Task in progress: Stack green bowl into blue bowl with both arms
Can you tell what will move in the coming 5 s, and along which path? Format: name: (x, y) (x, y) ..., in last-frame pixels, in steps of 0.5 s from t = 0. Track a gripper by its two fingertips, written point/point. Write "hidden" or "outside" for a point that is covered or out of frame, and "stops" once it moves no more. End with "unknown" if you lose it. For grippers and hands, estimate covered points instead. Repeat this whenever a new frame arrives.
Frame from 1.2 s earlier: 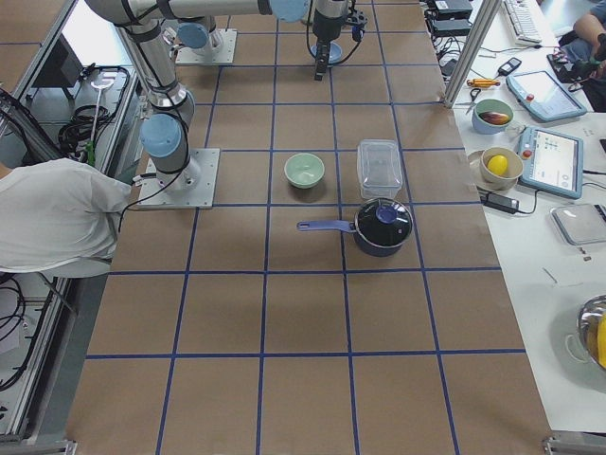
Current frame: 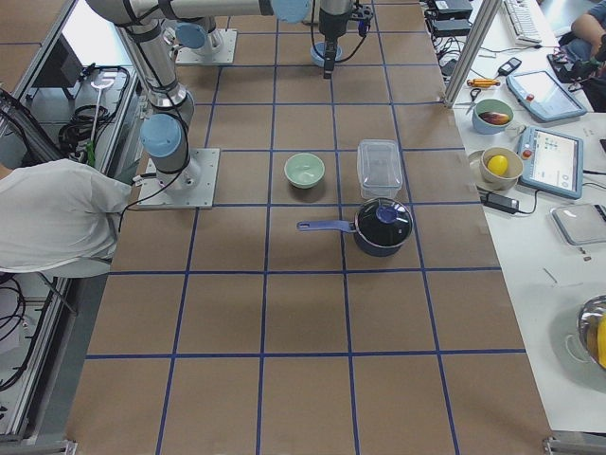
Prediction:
green bowl: (304, 171) (304, 171) (304, 171) (304, 171) (304, 171) (304, 171) (304, 171) (304, 170) (310, 163) (318, 145) (330, 104)
blue bowl: (327, 53) (327, 53) (326, 58) (326, 68) (325, 79) (326, 85) (327, 90) (328, 96) stops
right gripper: (328, 79)/(329, 74) (328, 79)/(329, 74) (330, 82)/(331, 77) (329, 96)/(330, 91) (329, 109)/(330, 104) (322, 135)/(323, 130) (315, 162)/(316, 156) (309, 187)/(309, 181) (313, 180)/(313, 175) (319, 161)/(319, 157) (328, 119)/(328, 116)
left gripper: outside (317, 61)/(318, 56) (318, 71)/(319, 67) (319, 79)/(320, 75) (319, 87)/(320, 83) outside outside outside outside outside outside

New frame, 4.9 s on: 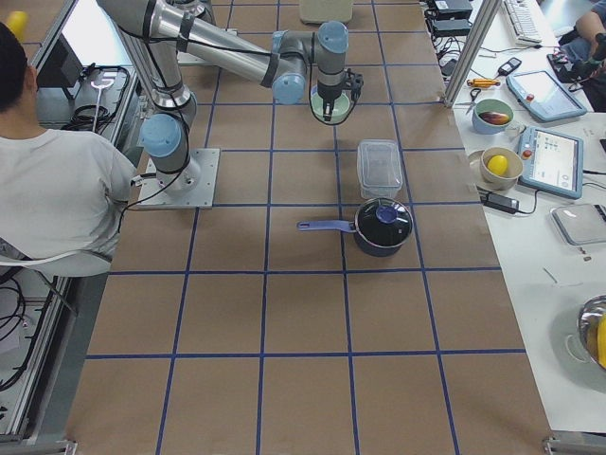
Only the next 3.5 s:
right gripper: (328, 120)/(328, 117) (328, 113)/(328, 109) (328, 105)/(328, 101) (329, 98)/(329, 94) (332, 91)/(332, 87) (335, 85)/(335, 80) (335, 78)/(335, 74) (335, 74)/(335, 69)

